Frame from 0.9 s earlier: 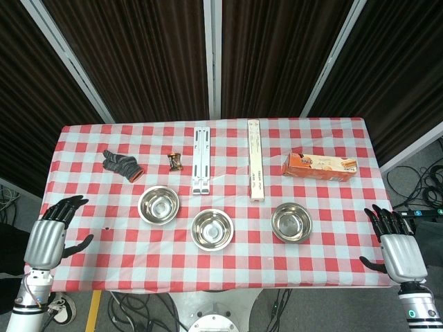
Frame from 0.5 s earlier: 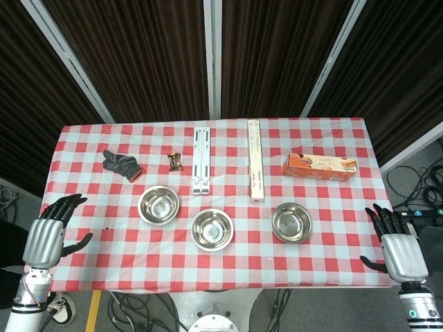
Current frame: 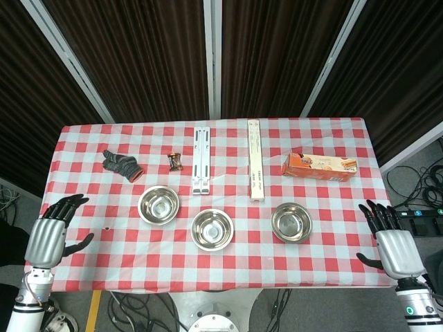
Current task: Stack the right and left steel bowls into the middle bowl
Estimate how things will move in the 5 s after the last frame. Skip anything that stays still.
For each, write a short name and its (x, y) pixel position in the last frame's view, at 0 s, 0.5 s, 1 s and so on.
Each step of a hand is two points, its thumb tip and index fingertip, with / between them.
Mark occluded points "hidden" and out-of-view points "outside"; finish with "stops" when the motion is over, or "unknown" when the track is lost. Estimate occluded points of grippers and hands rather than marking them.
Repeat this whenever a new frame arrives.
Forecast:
steel bowl: (291, 223) (291, 223) (291, 223) (291, 223) (290, 222) (288, 218) (281, 211) (242, 214) (218, 220) (209, 230) (212, 230)
left robot hand: (93, 234)/(89, 199) (93, 235)/(89, 200) (91, 236)/(87, 201) (89, 236)/(85, 202) (88, 236)/(84, 201) (88, 236)/(84, 201) (87, 235)/(83, 201) (78, 231)/(73, 199) (71, 231)/(66, 200) (70, 231)/(65, 200) (82, 234)/(81, 204)
right robot hand: (357, 254)/(359, 205) (318, 241)/(307, 199) (304, 247)/(294, 211) (292, 247)/(284, 220) (286, 241)/(282, 223) (285, 237)/(281, 220) (278, 230)/(274, 215) (242, 234)/(236, 220) (223, 239)/(214, 226) (225, 240)/(212, 224) (260, 221)/(241, 194)

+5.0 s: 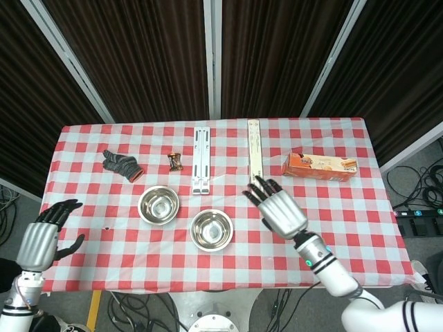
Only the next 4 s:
steel bowl: (159, 205) (159, 205) (159, 205) (159, 205) (157, 204) (164, 205) (178, 216) (204, 232) (211, 229)
left robot hand: (83, 234)/(82, 204) (121, 236)/(131, 213) (148, 233)/(163, 214) (154, 226)/(166, 210) (156, 223)/(165, 210) (159, 224)/(170, 212) (171, 236)/(182, 221) (199, 249)/(208, 237) (205, 247)/(215, 235)
right robot hand: (262, 219)/(243, 192) (296, 214)/(283, 179) (320, 209)/(312, 170) (332, 207)/(326, 168) (337, 206)/(332, 167) (336, 205)/(332, 166) (334, 199)/(331, 159) (340, 197)/(339, 156) (345, 196)/(345, 156)

